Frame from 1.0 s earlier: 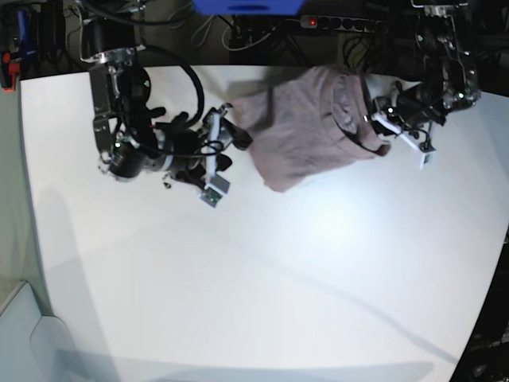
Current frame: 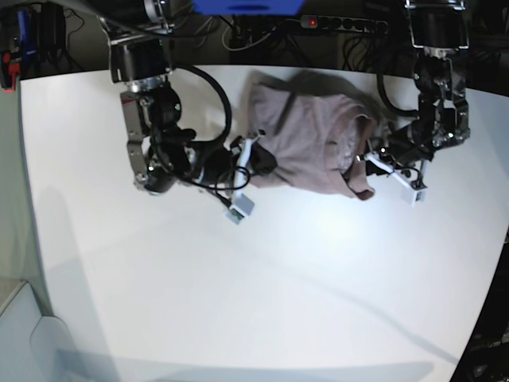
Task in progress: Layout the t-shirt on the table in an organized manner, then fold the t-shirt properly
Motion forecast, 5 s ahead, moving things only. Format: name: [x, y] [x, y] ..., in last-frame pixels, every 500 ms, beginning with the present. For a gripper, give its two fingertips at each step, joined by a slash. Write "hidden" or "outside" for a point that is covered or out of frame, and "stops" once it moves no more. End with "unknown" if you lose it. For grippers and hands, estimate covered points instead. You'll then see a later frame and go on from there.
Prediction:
mauve t-shirt: [310, 138] [319, 140] [324, 142] [324, 142] [324, 142] [316, 142] [296, 142] [281, 145] [253, 148] [218, 145] [219, 150]
robot's left gripper: [368, 165]/[359, 166] [377, 163]/[368, 166] [400, 173]/[389, 174] [418, 180]/[395, 183] [391, 157]/[367, 159] [373, 160]/[348, 161] [342, 161]/[335, 161] [321, 177]/[316, 175] [259, 203]/[256, 198] [205, 194]/[205, 188] [213, 198]/[212, 189]
robot's right gripper: [273, 165]/[272, 166] [265, 169]/[264, 170] [257, 185]/[256, 186] [239, 177]/[239, 178] [232, 171]/[231, 172] [232, 172]/[232, 172] [232, 172]/[231, 173] [178, 176]/[177, 177] [73, 141]/[72, 141] [56, 105]/[55, 105] [56, 105]/[55, 105]

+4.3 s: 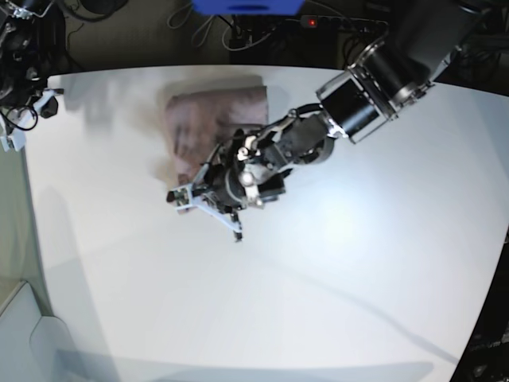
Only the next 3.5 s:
mauve t-shirt: [218, 143] [219, 148] [220, 154] [221, 158] stops
robot's left gripper: [212, 194]/[211, 189] [208, 195]/[208, 189] [215, 216]/[213, 189] [218, 258]/[214, 228] [355, 305]/[342, 294] [455, 166]/[455, 166] [456, 40]/[456, 40] outside
robot's right gripper: [56, 113]/[55, 113] [55, 105]/[55, 105] [56, 105]/[55, 105] [56, 105]/[55, 105] [53, 107]/[52, 107] [73, 96]/[72, 97] [82, 33]/[81, 33] outside

